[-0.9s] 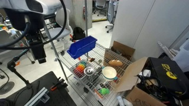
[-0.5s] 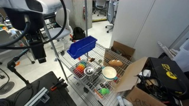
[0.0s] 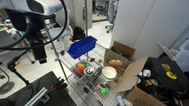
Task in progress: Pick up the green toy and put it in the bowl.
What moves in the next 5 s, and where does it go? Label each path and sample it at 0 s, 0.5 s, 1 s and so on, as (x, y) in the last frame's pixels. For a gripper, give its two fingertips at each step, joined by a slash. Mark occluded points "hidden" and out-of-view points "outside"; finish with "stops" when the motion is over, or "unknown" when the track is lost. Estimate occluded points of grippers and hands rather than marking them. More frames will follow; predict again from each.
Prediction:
green plush toy: (104, 91) (104, 91) (104, 91) (104, 91) (104, 91) (104, 90) (105, 86) (106, 76) (107, 67) (110, 69) (109, 72)
gripper: (44, 63)/(39, 49) (71, 71)/(67, 58) (92, 82)/(90, 70) (102, 88)/(101, 76) (104, 91)/(104, 82) (106, 93)/(106, 88) (106, 90)/(106, 88) (107, 77)/(107, 75) (109, 68)/(109, 67) (111, 71)/(111, 70) (110, 74)/(110, 73)

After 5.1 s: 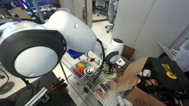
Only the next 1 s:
gripper: (110, 74)/(110, 73) (111, 74)/(110, 70) (109, 70)/(109, 62)

